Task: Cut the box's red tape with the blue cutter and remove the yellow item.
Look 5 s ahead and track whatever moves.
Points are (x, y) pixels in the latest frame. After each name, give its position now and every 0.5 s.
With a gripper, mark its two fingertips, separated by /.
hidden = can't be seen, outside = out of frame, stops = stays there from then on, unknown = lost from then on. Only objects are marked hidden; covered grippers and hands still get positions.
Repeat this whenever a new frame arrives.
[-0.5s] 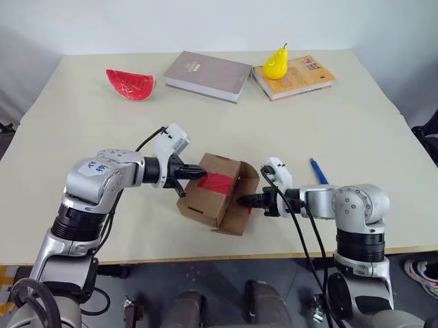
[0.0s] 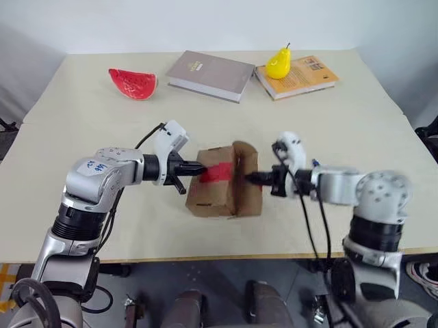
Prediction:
cardboard box with red tape: (224, 181) (228, 179) (232, 177) (235, 176) (239, 188) (251, 182) stops
yellow and white plush toy: hidden hidden hidden (217, 176) (214, 179) (216, 177) (216, 176) (214, 176) (224, 154) (155, 154) (79, 157)
left gripper: (207, 169)/(205, 167) (210, 174)/(209, 171) (214, 178)/(212, 175) (210, 181)/(209, 179) (199, 195)/(197, 192) (189, 188)/(182, 177) (210, 166)/(201, 142) (221, 178)/(213, 160) (232, 152)/(224, 140) (163, 149)/(154, 139) (90, 153)/(77, 143)
right gripper: (244, 178)/(247, 176) (246, 170)/(250, 168) (249, 162)/(252, 160) (256, 156)/(259, 154) (264, 178)/(268, 174) (273, 173)/(293, 156) (308, 173)/(326, 145) (319, 186)/(336, 154) (325, 183)/(343, 150) (321, 170)/(335, 136) (312, 156)/(321, 122)

